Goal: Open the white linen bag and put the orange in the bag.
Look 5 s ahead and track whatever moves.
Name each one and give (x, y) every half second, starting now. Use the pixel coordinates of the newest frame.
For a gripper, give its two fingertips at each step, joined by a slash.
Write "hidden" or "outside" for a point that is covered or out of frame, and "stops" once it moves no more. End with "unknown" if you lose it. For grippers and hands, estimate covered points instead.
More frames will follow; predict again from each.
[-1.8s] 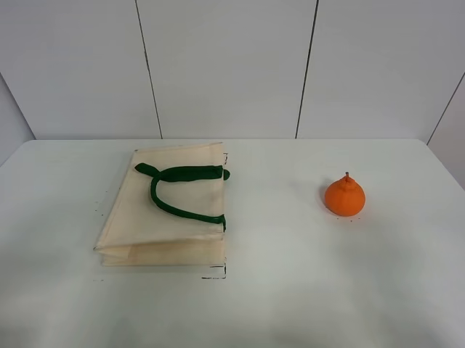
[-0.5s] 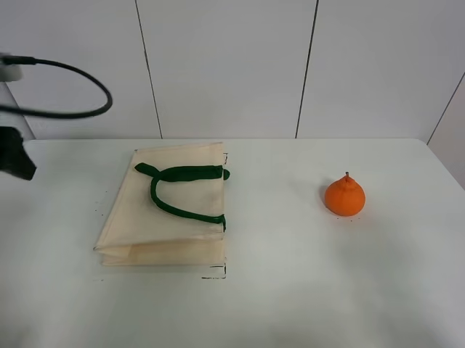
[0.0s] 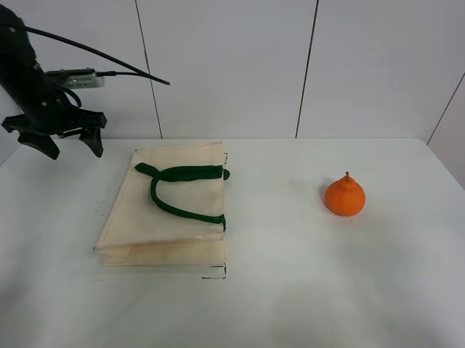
white linen bag with green handles: (169, 207) (169, 207) (169, 207) (169, 207) (164, 205) (166, 201) (167, 197) stops
left gripper: (55, 159)/(100, 157) (127, 181)/(165, 178) (139, 196)/(177, 195) (153, 203)/(162, 203) (144, 159)/(150, 158) (142, 114)/(148, 115) (139, 70)/(147, 72) (137, 64)/(144, 67) stops
right gripper: outside outside outside outside outside outside (427, 202)/(464, 204) (367, 183)/(416, 178) (340, 188)/(381, 182) (330, 199)/(368, 194) (342, 191)/(353, 186)

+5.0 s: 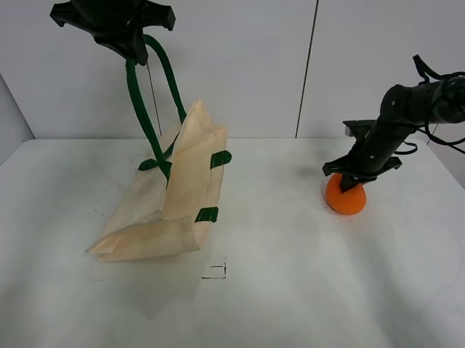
orange: (345, 194) (309, 125) (237, 128) (193, 162) (186, 180) (164, 202) (162, 203) stops
right gripper: (343, 191)/(352, 185) (305, 120)/(319, 115) (234, 124)/(248, 119) (188, 159)/(202, 154) (174, 168)/(201, 169) (175, 171)/(214, 171) (233, 156)/(272, 149) (300, 142)/(340, 137) (341, 133)/(384, 132) (372, 166)/(419, 165) (426, 259)/(464, 261)

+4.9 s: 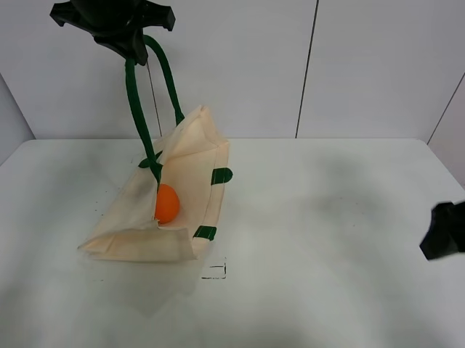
white linen bag with green handles: (165, 198) (165, 198) (166, 199) (166, 209) stops
left gripper: (136, 63)/(143, 65) (136, 63)/(143, 65) (139, 65)/(147, 67) (172, 142)/(181, 144) (160, 142)/(186, 149) (134, 128)/(176, 137) (93, 128)/(138, 132) (47, 135)/(98, 134) (9, 155)/(69, 155) outside outside

